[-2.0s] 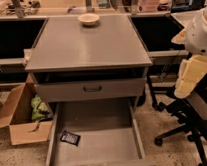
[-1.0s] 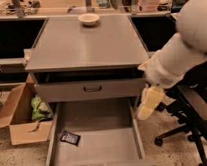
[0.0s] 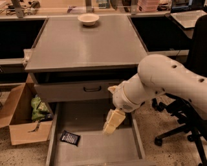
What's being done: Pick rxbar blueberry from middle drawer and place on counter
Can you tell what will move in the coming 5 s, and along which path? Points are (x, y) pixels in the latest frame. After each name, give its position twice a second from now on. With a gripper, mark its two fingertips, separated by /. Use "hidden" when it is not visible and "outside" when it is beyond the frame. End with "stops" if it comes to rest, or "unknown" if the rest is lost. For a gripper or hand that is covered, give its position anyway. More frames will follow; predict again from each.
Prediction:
robot gripper with yellow fingers: (106, 134)/(108, 89) (96, 146)/(100, 106) (89, 150)/(95, 115) (83, 150)/(91, 118) (77, 151)/(88, 122) (70, 151)/(81, 122) (68, 151)/(78, 123) (65, 152)/(75, 125) (64, 149)/(73, 128) (66, 142)/(71, 130) (67, 140)/(71, 131)

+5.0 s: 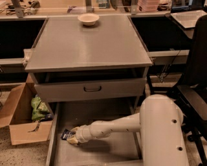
dark blue RXBAR snack bar: (71, 137) (71, 136) (72, 136) (73, 137) (73, 131) (72, 122) (73, 115) (70, 104) (67, 85) (66, 66) (67, 44)
robot gripper with yellow fingers: (67, 140)/(71, 131) (68, 139)/(71, 130) (70, 139)/(72, 129) (71, 136)/(72, 131) (71, 129)/(71, 126) (70, 120)/(70, 117) (71, 113)/(71, 110) (67, 101)/(67, 98) (64, 82)/(65, 78) (62, 62)/(63, 58) (64, 39)/(65, 35)

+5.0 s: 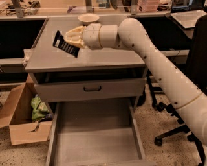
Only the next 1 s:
dark blue RXBAR snack bar: (67, 44) (67, 35) (69, 30)
robot gripper with yellow fingers: (64, 39)/(65, 35) (65, 30)/(66, 27) (67, 25)/(68, 21)

